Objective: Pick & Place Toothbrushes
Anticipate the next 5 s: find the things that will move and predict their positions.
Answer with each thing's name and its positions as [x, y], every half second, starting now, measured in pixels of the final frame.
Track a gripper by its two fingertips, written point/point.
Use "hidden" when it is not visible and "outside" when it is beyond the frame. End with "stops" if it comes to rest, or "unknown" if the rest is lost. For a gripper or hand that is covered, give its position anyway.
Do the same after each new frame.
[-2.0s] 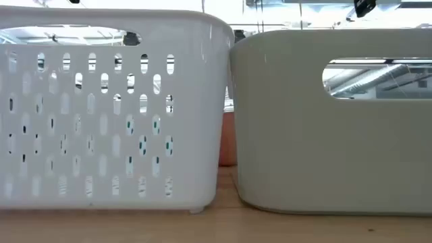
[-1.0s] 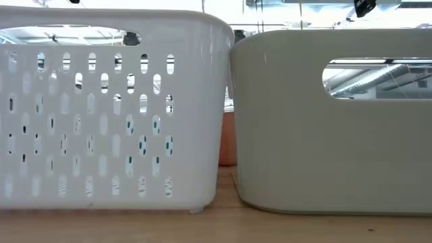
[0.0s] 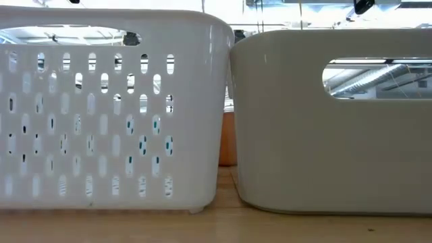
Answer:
left gripper: [72, 2]/[78, 2] [77, 9]/[83, 9] [81, 16]/[88, 16] [84, 31]/[90, 31] [86, 47]/[92, 47] [89, 64]/[94, 64] stops
right gripper: [356, 14]/[361, 14] [358, 21]/[363, 21] [359, 28]/[365, 28] [352, 34]/[357, 35] [342, 41]/[348, 42] [333, 47]/[338, 49] [313, 46]/[318, 47] [308, 59]/[315, 61] [297, 84]/[311, 86] [293, 101]/[312, 105] [291, 118]/[312, 122]

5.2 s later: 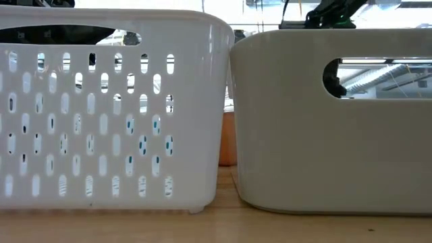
right gripper: [290, 124]/[312, 128] [286, 134]/[308, 138] [286, 140]/[308, 143] [290, 145]/[310, 147] [292, 147]/[308, 149] [296, 150]/[306, 151] [300, 151]/[304, 153] [296, 138]/[301, 140] [293, 94]/[298, 96] [298, 44]/[302, 42] [289, 23]/[293, 19]

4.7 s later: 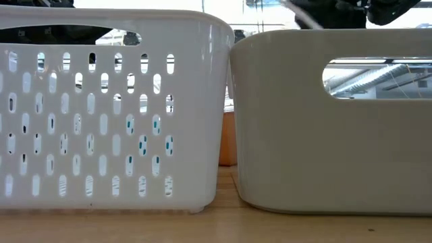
white and orange toothbrush: [304, 16] [290, 16] [278, 18] [275, 27] hidden hidden hidden hidden hidden hidden hidden
right gripper: [300, 24]/[304, 20] [281, 22]/[285, 18] [265, 23]/[268, 18] [259, 34]/[263, 29] [256, 49]/[260, 48] [259, 71]/[264, 71] [261, 88]/[266, 88] [260, 99]/[270, 99] [256, 101]/[275, 103] [260, 84]/[279, 87] [273, 85]/[291, 88]

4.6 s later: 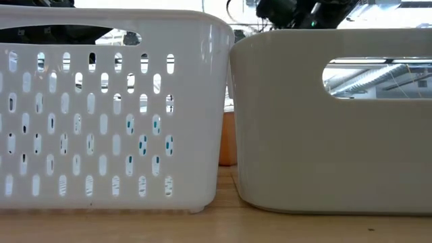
right gripper: [261, 81]/[279, 84] [276, 86]/[294, 89] [291, 90]/[310, 94] [300, 109]/[321, 113] [303, 126]/[323, 131] [302, 138]/[322, 142] [299, 146]/[319, 149] [301, 151]/[317, 153] [308, 153]/[315, 154] [311, 152]/[315, 153] [309, 111]/[314, 113]

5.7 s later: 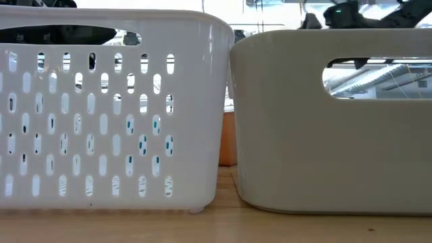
right gripper: [307, 54]/[312, 56] [311, 23]/[314, 20] [308, 28]/[312, 23] [298, 47]/[302, 45] [287, 59]/[292, 59] [279, 66]/[283, 66] [263, 73]/[268, 73] [256, 91]/[261, 91] [255, 105]/[260, 105] [252, 105]/[265, 106] [249, 105]/[268, 107]

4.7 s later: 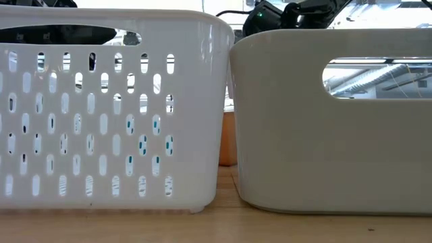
right gripper: [250, 105]/[267, 107] [248, 105]/[269, 107] [250, 96]/[269, 98] [250, 73]/[267, 76] [269, 68]/[281, 70] [302, 72]/[309, 73] [332, 79]/[337, 80] [361, 87]/[365, 87] [381, 68]/[385, 68] [402, 64]/[407, 64] [410, 68]/[415, 68]

